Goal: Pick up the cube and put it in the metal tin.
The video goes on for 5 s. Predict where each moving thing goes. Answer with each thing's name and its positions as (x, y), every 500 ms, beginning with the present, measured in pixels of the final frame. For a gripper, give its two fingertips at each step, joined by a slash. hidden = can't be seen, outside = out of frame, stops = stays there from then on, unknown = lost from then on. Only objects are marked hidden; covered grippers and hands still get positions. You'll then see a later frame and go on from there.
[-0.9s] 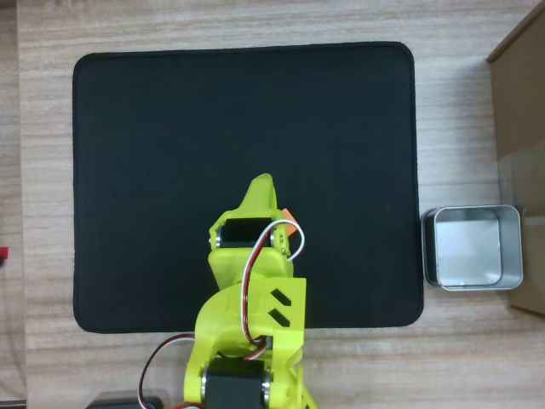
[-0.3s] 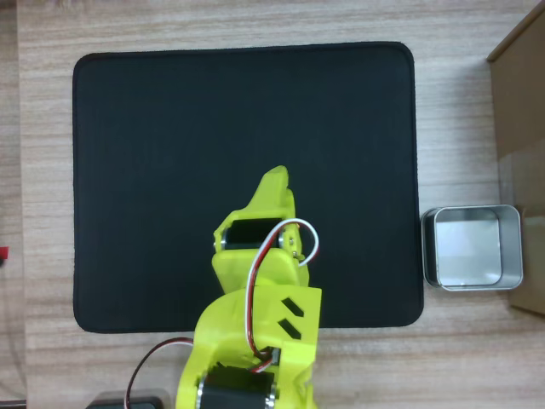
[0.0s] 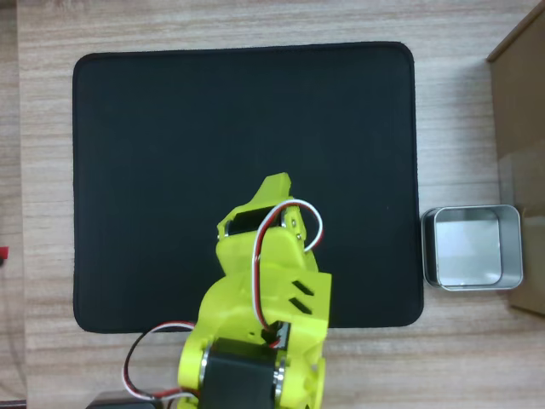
orange cube: hidden hidden hidden hidden hidden hidden hidden (436, 215) (473, 225) hidden hidden
gripper: (292, 198)/(287, 183) (285, 221)/(274, 199) (290, 227)/(276, 203) (291, 246)/(267, 211) (297, 245)/(276, 219) (307, 237)/(300, 225) (332, 205)/(329, 190) (433, 222)/(439, 209) (508, 260)/(520, 249) (483, 243)/(517, 209) (434, 225)/(478, 172)

